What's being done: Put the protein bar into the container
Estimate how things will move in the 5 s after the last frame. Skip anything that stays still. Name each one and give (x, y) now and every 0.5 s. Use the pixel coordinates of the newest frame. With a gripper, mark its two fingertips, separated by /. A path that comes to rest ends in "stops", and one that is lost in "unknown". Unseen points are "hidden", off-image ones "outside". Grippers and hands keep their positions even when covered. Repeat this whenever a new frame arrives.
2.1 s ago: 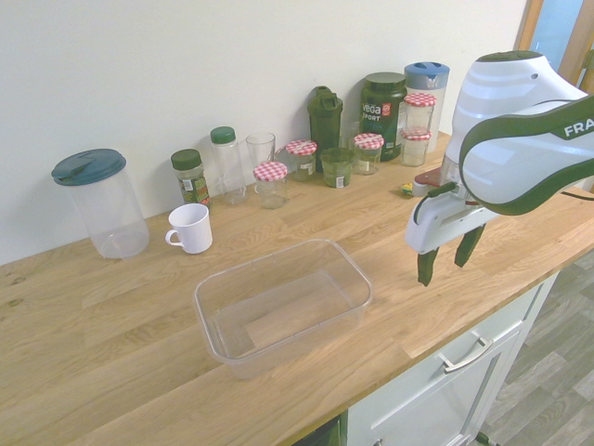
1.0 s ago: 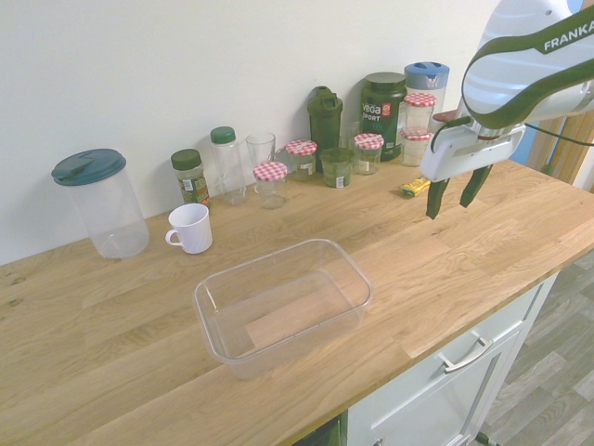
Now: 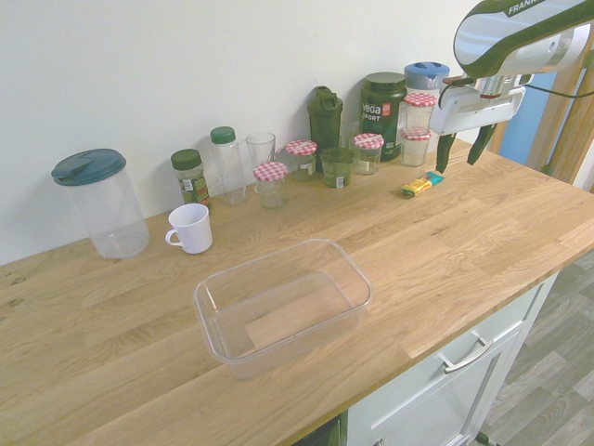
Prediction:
robot gripper: (440, 172)/(471, 164) (438, 164)/(464, 152) (430, 162)/(453, 148) (433, 163)/(444, 145) (443, 164)/(441, 146) (447, 167)/(436, 148) (448, 167)/(429, 150) (450, 169)/(424, 154) (442, 173)/(416, 159) (434, 182)/(411, 168) (433, 185)/(409, 173)

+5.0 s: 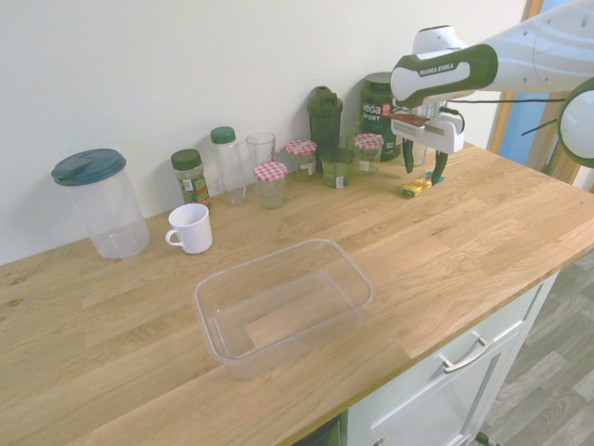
yellow and teal protein bar: (421, 184) (421, 184) (421, 184) (421, 184) (418, 183) (414, 180) (417, 179) (423, 178) (429, 172) (448, 158) (449, 158)
robot gripper: (433, 185)/(409, 173) (431, 187)/(407, 176) (428, 189)/(405, 178) (428, 190)/(405, 178) (424, 187)/(406, 177) (419, 185)/(409, 177) (422, 185)/(413, 177) (427, 184)/(417, 176) (433, 178)/(423, 171) (453, 167)/(441, 158) (455, 168)/(441, 158)

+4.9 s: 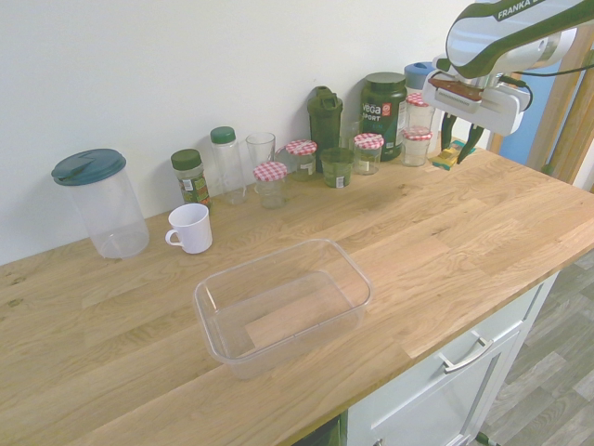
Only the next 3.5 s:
yellow and teal protein bar: (453, 154) (438, 170) (409, 188) (379, 214) (348, 240) (308, 259) (291, 275) (279, 284)
robot gripper: (458, 164)/(445, 154) (447, 180)/(432, 169) (420, 197)/(403, 184) (392, 222)/(375, 209) (364, 247)/(346, 234) (324, 266)/(310, 250) (308, 280)/(296, 262) (298, 288)/(286, 270)

